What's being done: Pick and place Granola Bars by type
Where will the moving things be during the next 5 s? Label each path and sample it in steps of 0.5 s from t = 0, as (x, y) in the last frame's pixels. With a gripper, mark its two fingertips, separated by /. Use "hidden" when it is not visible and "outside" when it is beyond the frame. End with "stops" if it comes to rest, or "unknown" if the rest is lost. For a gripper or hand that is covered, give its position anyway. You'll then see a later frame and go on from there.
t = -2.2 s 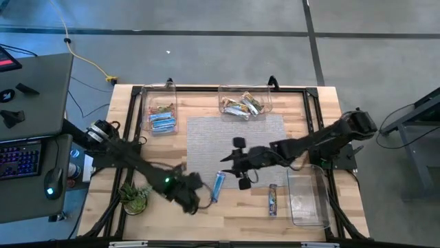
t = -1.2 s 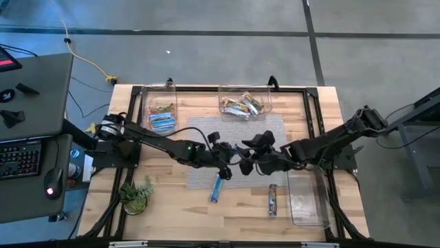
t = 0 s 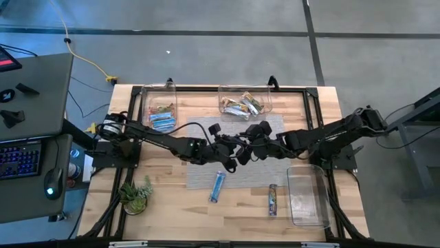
blue granola bar: hidden hidden hidden hidden (241, 153) (284, 177) (300, 191) (304, 195) (304, 199) stops
robot's left gripper: (236, 137)/(238, 140) (237, 136)/(239, 140) (237, 137)/(238, 140) (237, 139)/(239, 144) (236, 140)/(240, 151) (227, 142)/(230, 153) stops
robot's right gripper: (235, 140)/(239, 135) (236, 139)/(238, 136) (237, 138)/(237, 138) (238, 137)/(238, 137) (242, 144)/(242, 143) (280, 169)/(280, 169) (301, 186)/(301, 186) (304, 182)/(304, 181) (300, 189)/(302, 185) (280, 181)/(281, 176) (266, 181)/(266, 177)

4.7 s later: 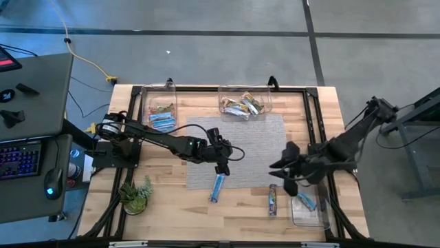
multicolored granola bar: (273, 200) (273, 200) (273, 200) (272, 200) (274, 206) (276, 210) stops
robot's right gripper: (269, 173)/(269, 168) (265, 183)/(266, 179) (269, 186)/(270, 182) (270, 189)/(270, 184) (271, 193)/(271, 191) (267, 199)/(267, 199) (262, 198)/(262, 197) (269, 208)/(271, 205) (266, 201)/(268, 197) (267, 205)/(265, 201) (276, 205)/(272, 202)

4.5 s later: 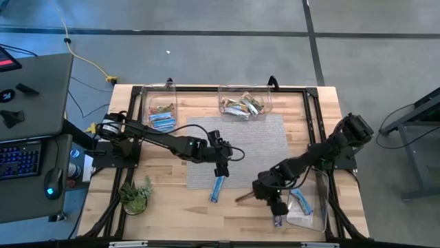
blue granola bar: (217, 187) (217, 187) (217, 187) (217, 187) (217, 187) (217, 187) (230, 186) (246, 185) (262, 185) (281, 188) (296, 191)
robot's left gripper: (228, 146)/(231, 157) (228, 146)/(231, 157) (228, 146)/(232, 157) (228, 147)/(231, 157) (232, 165)/(231, 176) (216, 173)/(219, 183) (219, 175)/(224, 184) (232, 182)/(233, 184) (265, 182)/(265, 182) (287, 190)/(287, 190) (299, 191)/(299, 191)
robot's right gripper: (267, 205)/(265, 201) (276, 205)/(272, 202) (277, 204)/(273, 202) (278, 203)/(273, 200) (267, 186)/(264, 182) (251, 170)/(251, 165) (249, 172)/(249, 167) (254, 175)/(254, 170) (275, 164)/(276, 159) (287, 150)/(289, 146) (286, 151)/(288, 147)

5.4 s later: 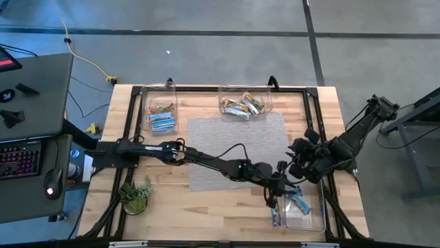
multicolored granola bar: (276, 210) (276, 210) (276, 210) (275, 210) (273, 206) (260, 199) (250, 194) stops
robot's left gripper: (297, 189)/(296, 193) (292, 188)/(288, 197) (272, 210)/(272, 211) (277, 209)/(277, 209) (271, 197)/(271, 197) (252, 188)/(252, 188) (235, 162)/(235, 162) (210, 146)/(210, 146) (203, 143)/(203, 143) (203, 150)/(203, 150) (203, 154)/(203, 154)
robot's right gripper: (285, 152)/(287, 147) (285, 152)/(287, 147) (284, 151)/(286, 146) (282, 151)/(284, 147) (282, 152)/(284, 148) (283, 160)/(284, 155) (262, 172)/(261, 167) (244, 187)/(243, 182) (250, 195)/(247, 191) (251, 195)/(248, 191) (255, 190)/(252, 187)

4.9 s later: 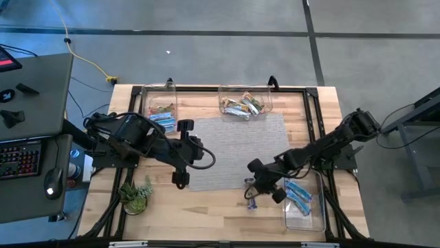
multicolored granola bar: (250, 194) (250, 194) (250, 194) (251, 194) (251, 192) (248, 191) (244, 188) (271, 172) (302, 191) (302, 197) (300, 198)
robot's left gripper: (203, 154)/(203, 154) (203, 154)/(203, 154) (203, 154)/(203, 154) (203, 154)/(203, 154) (203, 154)/(203, 154) (203, 154)/(203, 154) (203, 154)/(203, 154) (213, 155)/(213, 155) stops
robot's right gripper: (257, 191)/(254, 188) (250, 192)/(247, 188) (255, 200)/(249, 194) (253, 199)/(246, 194) (252, 195)/(245, 192) (246, 193)/(243, 191) (240, 190)/(240, 190) (266, 172)/(266, 171) (298, 195)/(297, 195) (301, 198)/(301, 195) (302, 207)/(302, 202)

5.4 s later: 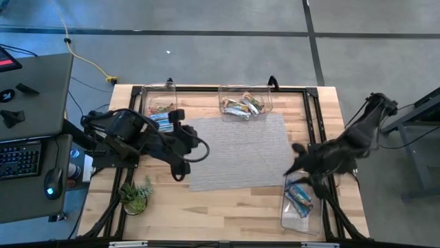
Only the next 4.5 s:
robot's left gripper: (200, 141)/(200, 141) (191, 119)/(191, 119) (150, 97)/(150, 97) (144, 104)/(144, 104) (160, 121)/(160, 121) (168, 131)/(168, 131) (173, 141)/(173, 142) (174, 147)/(174, 147) stops
robot's right gripper: (288, 187)/(284, 180) (300, 150)/(297, 142) (313, 144)/(309, 137) (311, 146)/(308, 139) (304, 151)/(301, 144) (297, 154)/(294, 147) (292, 157)/(290, 150) (287, 162)/(285, 156) stops

